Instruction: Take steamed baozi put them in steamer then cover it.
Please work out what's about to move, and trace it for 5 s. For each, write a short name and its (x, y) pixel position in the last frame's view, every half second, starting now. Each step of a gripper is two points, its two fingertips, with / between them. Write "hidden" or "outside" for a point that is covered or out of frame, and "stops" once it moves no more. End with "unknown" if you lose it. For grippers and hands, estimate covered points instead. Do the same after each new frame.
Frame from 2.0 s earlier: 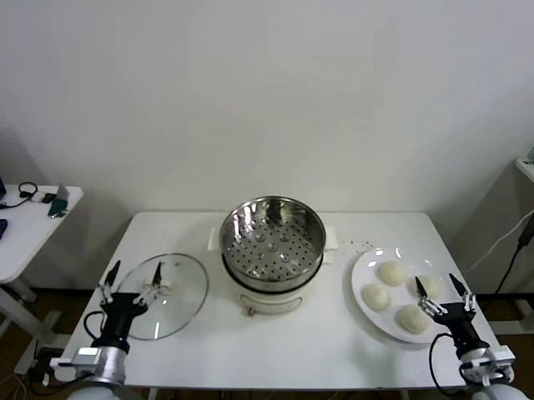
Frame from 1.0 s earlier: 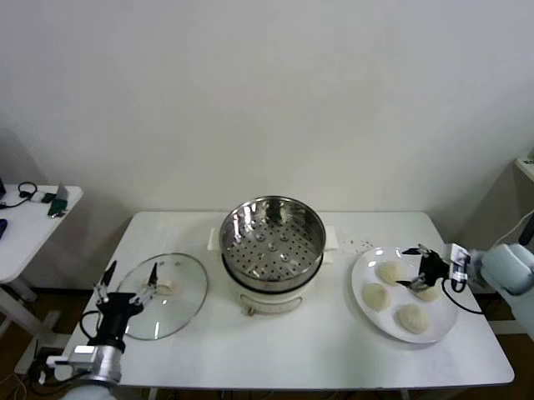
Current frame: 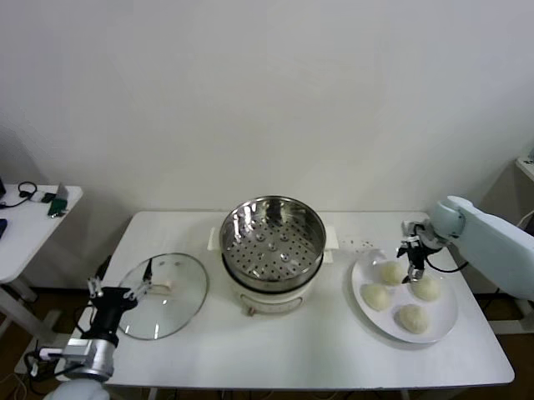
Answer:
white steamed baozi: (391, 273) (391, 273) (391, 268) (379, 250) (341, 221) (307, 201) (289, 215) (274, 227) stops
robot's left gripper: (108, 257)/(148, 260) (109, 257)/(149, 260) (108, 257)/(148, 260) (107, 258)/(147, 261) (108, 259)/(147, 262) (104, 260)/(144, 263) (101, 259)/(142, 262) (99, 261)/(139, 262) (97, 263)/(138, 264) (99, 262)/(140, 263) (100, 267)/(141, 268)
robot's right gripper: (396, 259)/(400, 285) (390, 262)/(395, 288) (392, 262)/(397, 284) (378, 222)/(387, 244) (331, 186)/(352, 205) (284, 202)/(310, 212) (264, 222)/(289, 227) (259, 226)/(287, 230) (275, 205)/(305, 214) (343, 211)/(364, 237) (387, 260)/(401, 290)

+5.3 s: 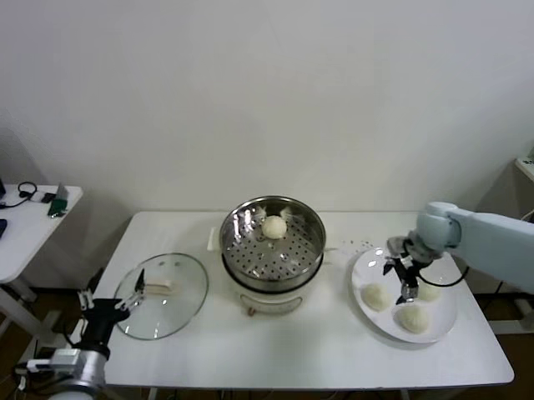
white steamed baozi: (375, 297) (375, 297) (376, 295) (373, 272) (344, 232) (285, 208) (257, 236) (250, 250) stops
robot's right gripper: (382, 279)/(393, 308) (371, 284)/(379, 312) (373, 286)/(379, 311) (372, 264)/(378, 288) (339, 206)/(342, 229) (278, 203)/(280, 226) (250, 236)/(254, 258) (246, 240)/(250, 266) (276, 220)/(284, 247) (358, 235)/(371, 265) (408, 287)/(423, 319)

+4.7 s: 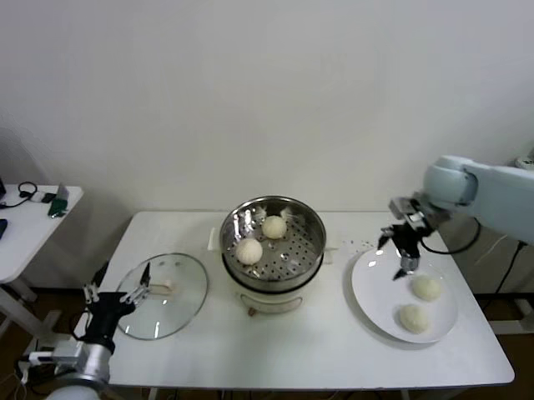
white steamed baozi: (413, 318) (413, 318) (412, 316) (410, 314) (401, 308) (361, 283) (321, 258) (289, 242) (284, 258) (284, 265) (285, 267)
robot's left gripper: (105, 263)/(145, 264) (105, 267)/(146, 267) (105, 269)/(146, 269) (105, 269)/(146, 269) (107, 269)/(147, 269) (110, 269)/(150, 270) (112, 272)/(153, 273) stops
robot's right gripper: (385, 257)/(399, 288) (415, 299)/(430, 331) (409, 303)/(423, 334) (407, 306)/(419, 333) (399, 295)/(412, 320) (371, 237)/(392, 258) (311, 214)/(337, 228) (271, 248)/(297, 255) (267, 264)/(295, 269) (269, 259)/(302, 265) (289, 221)/(319, 237)

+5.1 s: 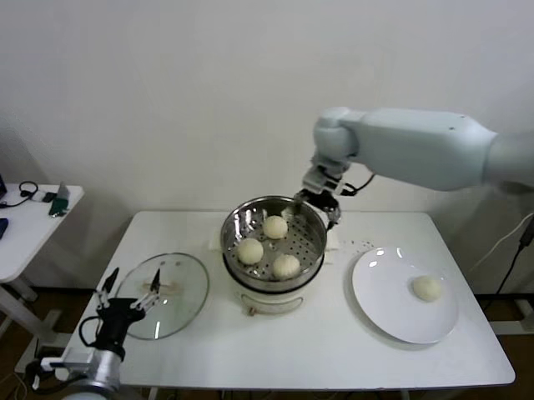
white steamed baozi: (426, 288) (426, 288) (426, 288) (426, 288) (426, 288) (424, 287) (412, 265) (386, 231) (329, 205) (298, 226) (297, 242)
robot's right gripper: (303, 215)/(330, 235) (379, 231)/(395, 259) (410, 263)/(422, 291) (422, 273)/(431, 301) (422, 275)/(431, 303) (424, 278)/(431, 302) (420, 268)/(426, 291) (384, 217)/(389, 240) (324, 193)/(327, 216) (299, 219)/(302, 242) (298, 230)/(301, 254)

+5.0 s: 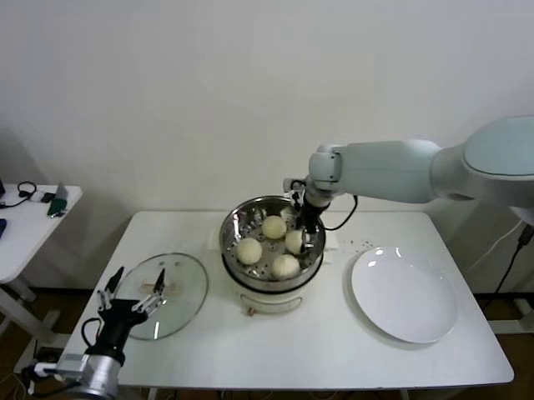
robot's left gripper: (120, 268)/(160, 270) (121, 269)/(160, 270) (119, 266)/(160, 269) (123, 266)/(164, 270) (108, 264)/(150, 274) (126, 269)/(151, 290) (149, 277)/(159, 299) (154, 272)/(158, 293) (155, 262)/(158, 282) (157, 257)/(161, 276) (160, 264)/(162, 271)
robot's right gripper: (298, 230)/(301, 254) (302, 224)/(305, 250) (313, 200)/(312, 229) (337, 183)/(321, 209) (370, 184)/(345, 204) (413, 212)/(381, 222) (433, 251)/(399, 256) (438, 264)/(404, 269) (438, 269)/(404, 273) (434, 271)/(400, 276) (429, 268)/(396, 273)

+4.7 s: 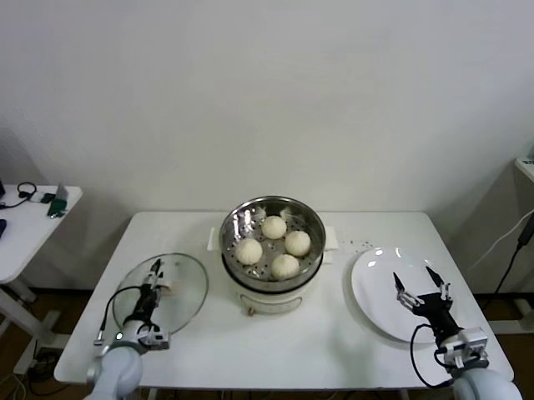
round glass lid: (161, 296) (157, 296) (145, 273) (133, 250) (165, 237) (207, 228) (244, 229) (254, 232) (263, 236) (272, 239) (272, 240)
robot's left gripper: (159, 260)/(162, 274) (160, 267)/(161, 269) (142, 256)/(142, 258) (125, 222)/(127, 224) (147, 197)/(149, 199) (192, 186)/(194, 188) (239, 194)/(240, 196) (264, 202)/(264, 204) (274, 205)/(274, 208) stops
robot's right gripper: (432, 270)/(398, 275) (428, 268)/(395, 273) (428, 263)/(395, 268) (424, 250)/(392, 257) (416, 245)/(385, 252) (419, 247)/(388, 254) (432, 250)/(400, 257) (446, 252)/(412, 258) (451, 254)/(417, 259) stops

